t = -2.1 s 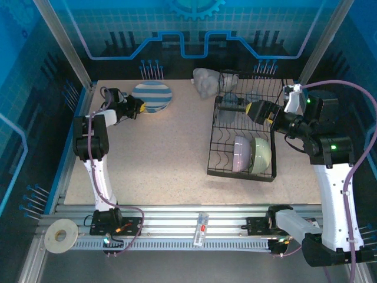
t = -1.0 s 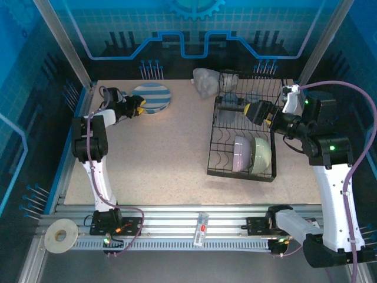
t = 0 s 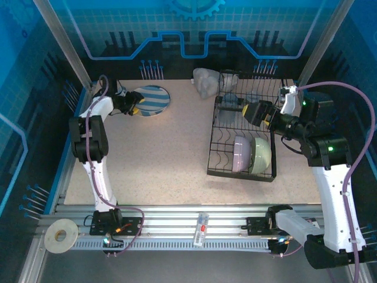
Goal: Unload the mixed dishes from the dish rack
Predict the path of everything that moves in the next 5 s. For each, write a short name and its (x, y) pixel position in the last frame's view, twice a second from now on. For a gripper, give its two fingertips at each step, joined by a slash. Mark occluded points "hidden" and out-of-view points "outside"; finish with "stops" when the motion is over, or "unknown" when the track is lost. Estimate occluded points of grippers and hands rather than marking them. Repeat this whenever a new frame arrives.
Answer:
robot's left gripper: (139, 108)/(143, 100) (138, 106)/(145, 98) (135, 110)/(144, 100) (132, 112)/(144, 100) (132, 113)/(145, 100) (135, 114)/(146, 100) (138, 113)/(150, 99) (140, 113)/(151, 100) (137, 113)/(150, 100) (187, 131)/(203, 127) (203, 137)/(215, 135)
robot's right gripper: (245, 110)/(261, 116) (245, 110)/(261, 116) (246, 110)/(261, 116) (245, 111)/(261, 117) (245, 111)/(261, 117) (245, 111)/(261, 117) (246, 111)/(261, 117) (246, 112)/(263, 118) (250, 107)/(270, 114) (247, 101)/(267, 110) (248, 101)/(267, 110)

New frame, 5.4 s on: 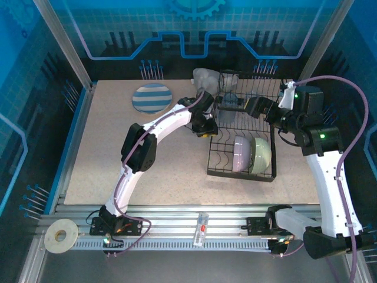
black wire dish rack: (245, 125) (245, 125) (240, 125) (230, 122) (219, 117) stops
green bowl: (260, 156) (260, 156) (256, 155) (248, 151) (238, 143) stops
lilac bowl: (242, 154) (242, 154) (238, 155) (229, 152) (220, 145) stops
blue translucent cup: (228, 108) (227, 108) (220, 109) (209, 108) (198, 104) stops
robot's left gripper: (208, 136)/(214, 135) (211, 136)/(213, 135) (206, 138)/(208, 138) (197, 138)/(198, 137) (186, 132)/(188, 131) (177, 132)/(189, 125) (174, 131)/(190, 120) (181, 124)/(194, 113) stops
robot's right gripper: (249, 104)/(267, 112) (249, 106)/(267, 114) (248, 107)/(266, 115) (247, 107)/(265, 115) (252, 121)/(271, 127) (243, 135)/(262, 141) (236, 137)/(254, 139) (232, 139)/(250, 140) (230, 139)/(248, 140) (229, 138)/(246, 139) (228, 137)/(245, 138)

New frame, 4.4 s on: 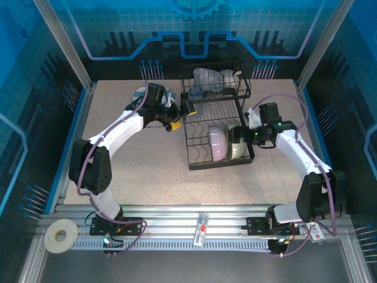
green bowl: (236, 141) (236, 141) (236, 141) (236, 141) (236, 141) (236, 141) (237, 141) (238, 140) (241, 139) (243, 137) (246, 135)
robot's right gripper: (229, 137)/(246, 139) (228, 137)/(245, 139) (228, 137)/(244, 138) (229, 136)/(243, 138) (227, 136)/(242, 137) (227, 136)/(242, 137) (228, 135)/(243, 136) (229, 135)/(244, 135) (233, 134)/(249, 133) (236, 132)/(252, 133) (242, 127)/(256, 131)

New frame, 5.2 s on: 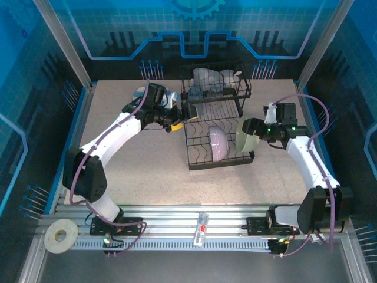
green bowl: (247, 134) (247, 130) (246, 127) (244, 124) (242, 120) (238, 119) (236, 118) (235, 116) (233, 116) (232, 112) (231, 110)
robot's left gripper: (183, 125)/(197, 116) (187, 126)/(202, 120) (192, 125)/(208, 120) (199, 125)/(214, 122) (204, 125)/(218, 122) (210, 125)/(224, 122) (213, 126)/(225, 123) (217, 125)/(226, 122) (221, 123)/(221, 123) (220, 121)/(221, 121) (218, 119)/(219, 119)
robot's right gripper: (244, 127)/(258, 132) (247, 122)/(258, 129) (250, 120)/(259, 127) (250, 117)/(257, 125) (251, 113)/(256, 122) (248, 111)/(252, 120) (247, 110)/(249, 120) (245, 109)/(248, 119) (244, 109)/(247, 119) (243, 103)/(247, 115) (249, 97)/(256, 106)

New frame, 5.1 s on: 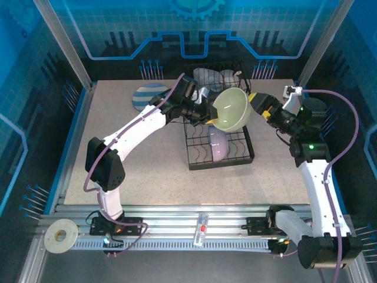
green bowl: (231, 110) (196, 85) (150, 103) (157, 123) (160, 126) (164, 121) (165, 120) stops
robot's left gripper: (217, 118)/(218, 117) (184, 96)/(185, 96) (137, 115)/(138, 114) (143, 134)/(144, 133) (147, 136)/(148, 136) (151, 130)/(151, 130) (153, 129)/(154, 128) (153, 128)/(154, 126) (149, 126)/(160, 119) (143, 116)/(160, 105) (153, 113)/(169, 102)
robot's right gripper: (251, 97)/(259, 106) (248, 92)/(260, 101) (239, 89)/(251, 97) (234, 99)/(247, 107) (233, 110)/(246, 117) (234, 114)/(248, 121) (235, 118)/(249, 124) (236, 120)/(251, 126) (235, 120)/(251, 126) (231, 124)/(247, 129) (219, 134)/(237, 136)

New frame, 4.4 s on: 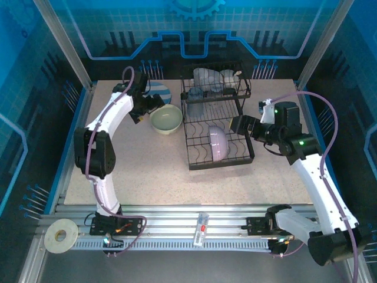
lilac bowl: (218, 143) (218, 143) (218, 143) (218, 143) (218, 143) (218, 143) (218, 143) (219, 143) (220, 143) (221, 142) (224, 139)
robot's left gripper: (143, 118)/(160, 108) (150, 111)/(166, 100) (160, 120)/(175, 110) (175, 124)/(188, 116) (180, 126)/(192, 119) (180, 129)/(192, 121) (180, 128)/(192, 120) (182, 128)/(194, 120) stops
robot's right gripper: (232, 123)/(248, 128) (220, 132)/(238, 135) (216, 137)/(234, 139) (212, 136)/(230, 138) (209, 137)/(227, 138) (208, 138)/(226, 139) (209, 138)/(224, 139) (209, 138)/(224, 139) (210, 137)/(225, 138) (213, 136)/(228, 136) (217, 133)/(232, 134)

